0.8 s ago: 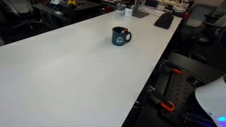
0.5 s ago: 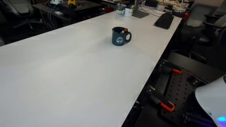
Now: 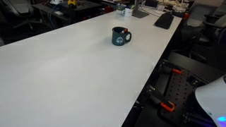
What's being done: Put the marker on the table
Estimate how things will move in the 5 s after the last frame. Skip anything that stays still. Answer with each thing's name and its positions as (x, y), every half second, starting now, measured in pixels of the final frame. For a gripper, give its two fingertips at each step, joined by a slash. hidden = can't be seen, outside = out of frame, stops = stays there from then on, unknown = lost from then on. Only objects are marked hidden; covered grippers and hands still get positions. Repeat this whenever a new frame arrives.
gripper: outside outside outside/(125, 1) (131, 3)/(123, 6) (119, 14)/(114, 19) (117, 27)/(113, 33) (117, 25)/(113, 30) (119, 25)/(114, 29) (124, 25)/(120, 29) (126, 29)/(123, 32) (126, 31)/(123, 34)

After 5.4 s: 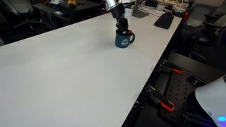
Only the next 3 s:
brown and white marker: (124, 37) (124, 36) (122, 31) (115, 14) (98, 32) (83, 55) (87, 62)
gripper: (128, 36)/(127, 37) (128, 36)/(127, 37) (126, 30)/(125, 31) (122, 13)/(121, 14) (92, 23)/(91, 25) (90, 59)/(89, 61) (94, 64)/(92, 69)

